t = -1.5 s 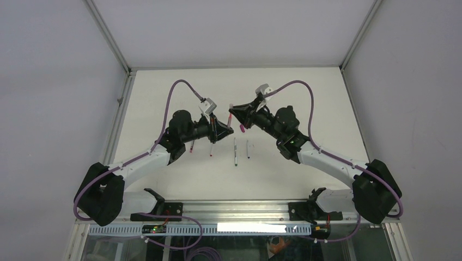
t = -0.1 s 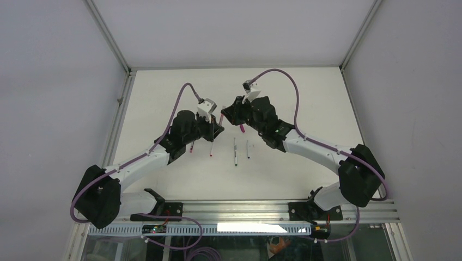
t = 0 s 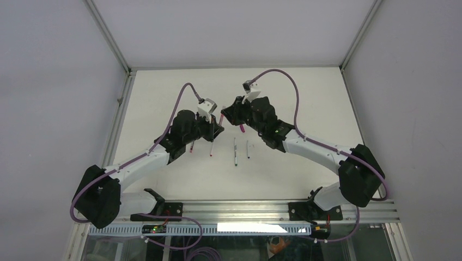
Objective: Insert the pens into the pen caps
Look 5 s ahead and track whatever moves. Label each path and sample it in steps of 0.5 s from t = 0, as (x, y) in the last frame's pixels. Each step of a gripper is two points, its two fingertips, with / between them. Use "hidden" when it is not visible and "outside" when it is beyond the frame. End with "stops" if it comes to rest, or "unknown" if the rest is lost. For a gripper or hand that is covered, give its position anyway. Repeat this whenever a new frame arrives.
pink highlighter pen: (221, 121) (220, 122) (218, 122) (218, 123) (218, 123) (214, 110) (214, 104) (222, 110) (230, 115) stops
translucent pink pen cap: (223, 110) (222, 111) (220, 112) (219, 113) (218, 113) (211, 101) (211, 95) (220, 101) (228, 106) stops
robot's left gripper: (221, 126)/(223, 126) (221, 125)/(222, 125) (218, 126)/(219, 126) (218, 129)/(219, 130) (222, 129)/(223, 130) (221, 119)/(222, 120) (219, 107)/(220, 108) (227, 118)/(228, 119) (234, 121)/(235, 123) (236, 123)/(236, 125) (233, 120)/(233, 121)
robot's right gripper: (222, 112)/(223, 112) (223, 112)/(224, 111) (220, 113)/(221, 113) (215, 117)/(216, 117) (216, 118)/(217, 118) (223, 126)/(223, 126) (232, 145)/(238, 142) (231, 112)/(236, 108) (225, 108)/(228, 104) (227, 104)/(227, 104) (226, 102)/(226, 102)

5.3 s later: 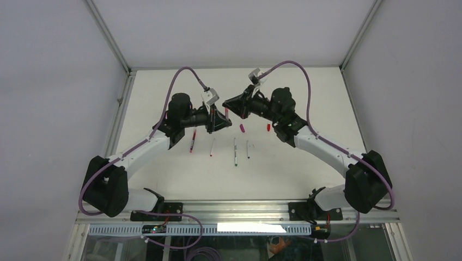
pink highlighter pen: (227, 115) (223, 117) hidden hidden (182, 140) stops
robot's left gripper: (231, 120)/(232, 122) (227, 123)/(228, 125) (205, 133)/(206, 134) (186, 137)/(188, 137) (182, 143)/(183, 143) (181, 144)/(188, 143) (179, 144)/(188, 142) (183, 132)/(191, 131) (188, 132)/(196, 132) stops
robot's right gripper: (224, 103)/(224, 103) (222, 104)/(225, 101) (251, 95)/(257, 90) (250, 111)/(256, 108) (252, 112)/(258, 109) (253, 114)/(259, 112) (265, 112)/(271, 112) (246, 128)/(250, 128) (247, 143)/(252, 142) (245, 144)/(249, 143) (245, 143)/(245, 143)

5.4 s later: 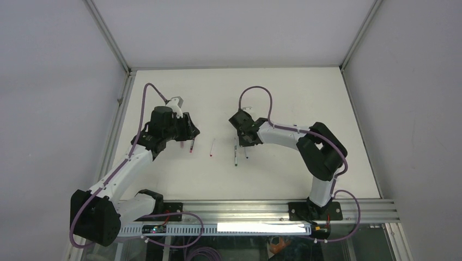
thin white pen with blue end: (245, 149) (238, 121) (235, 120) (234, 120) (234, 120) (232, 125) (229, 131) (228, 133) (229, 134) (232, 134) (240, 131)
blue pen cap: hidden hidden hidden hidden hidden hidden (295, 128) (295, 128) (293, 128) (281, 121) (270, 117)
robot's left gripper: (192, 132)/(199, 131) (223, 135)/(228, 136) (232, 126)/(237, 128) (234, 126)/(240, 128) (237, 125)/(238, 125) (233, 131)/(234, 131) (231, 137)/(232, 137) (231, 139)/(232, 140) (232, 140)/(233, 141) (237, 140)/(238, 141) (252, 134)/(253, 135)
robot's right gripper: (245, 143)/(245, 143) (237, 113)/(237, 113) (235, 112)/(235, 112) (233, 113)/(233, 113) (231, 112)/(234, 112) (289, 96)/(296, 98) (297, 120)/(304, 121) (292, 124)/(299, 125) (295, 124)/(296, 124) (274, 110)/(276, 111) (252, 106)/(254, 106)

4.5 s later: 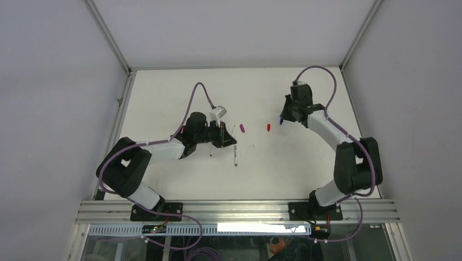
thin white pen with blue end: (232, 134) (239, 131) (246, 129) (250, 127) (250, 127) (250, 127) (248, 126) (239, 129) (232, 130) (227, 131) (223, 132)
blue pen cap: (282, 121) (271, 118) (261, 114) (253, 112) (252, 114) (253, 116) (253, 115) (243, 120) hidden (230, 122) (227, 122)
robot's left gripper: (235, 140)/(236, 141) (251, 135)/(252, 136) (255, 133)/(255, 134) (255, 133)/(256, 134) (255, 134)/(255, 134) (254, 133)/(255, 134) (252, 130)/(253, 131) (242, 133)/(243, 134) (235, 133)/(236, 134) (231, 134)/(232, 135) (228, 137)/(229, 138)
robot's right gripper: (281, 115)/(283, 116) (253, 105)/(254, 105) (254, 104)/(255, 103) (253, 105)/(254, 105) (251, 106)/(252, 106) (252, 109)/(253, 109) (253, 110)/(254, 110) (242, 115)/(243, 115) (231, 117)/(232, 117) (228, 117)/(229, 117) (225, 120)/(226, 119)

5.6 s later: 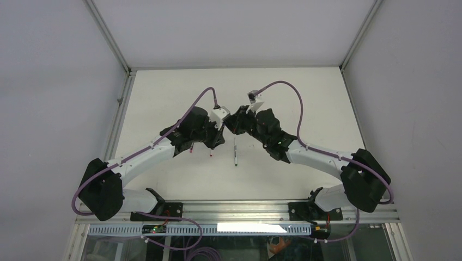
thin white pen with blue end: (220, 133) (218, 134) (221, 135) hidden hidden hidden hidden (207, 138) stops
blue pen cap: hidden hidden (226, 127) hidden hidden hidden hidden hidden hidden (211, 129) (211, 129)
robot's left gripper: (224, 139)/(225, 140) (220, 141)/(221, 142) (222, 142)/(223, 144) (230, 146)/(231, 148) (223, 127)/(225, 128) (209, 126)/(211, 126) (207, 138)/(209, 139) (205, 143)/(207, 143) (202, 143)/(207, 145) (202, 134)/(207, 136) (200, 138)/(206, 139)
robot's right gripper: (222, 123)/(222, 123) (219, 126)/(219, 126) (219, 122)/(220, 121) (248, 98)/(257, 97) (257, 120)/(266, 119) (255, 124)/(263, 123) (246, 134)/(253, 133) (236, 137)/(242, 136) (235, 143)/(240, 142) (234, 142)/(237, 141) (236, 142)/(236, 142)

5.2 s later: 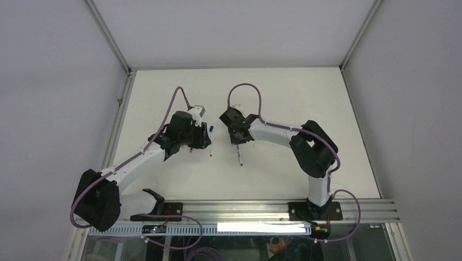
long white pen with dark end: (239, 151) (231, 136) (231, 135) (229, 133) (223, 136) (220, 137) (219, 138) (218, 139) (219, 140) (221, 137) (223, 135)
robot's left gripper: (205, 141)/(210, 142) (223, 138)/(229, 141) (230, 141)/(235, 143) (233, 140)/(234, 140) (225, 145)/(226, 146) (221, 147)/(222, 147) (220, 149)/(221, 149) (219, 149)/(220, 149) (220, 150)/(221, 150) (225, 150)/(226, 150) (228, 145)/(228, 145)
robot's right gripper: (237, 141)/(237, 141) (229, 122)/(229, 122) (229, 120)/(229, 120) (229, 119)/(233, 118) (242, 116)/(247, 116) (240, 124)/(243, 124) (240, 126)/(243, 126) (241, 125)/(241, 125) (241, 122)/(241, 122) (236, 115)/(236, 115) (228, 110)/(228, 110)

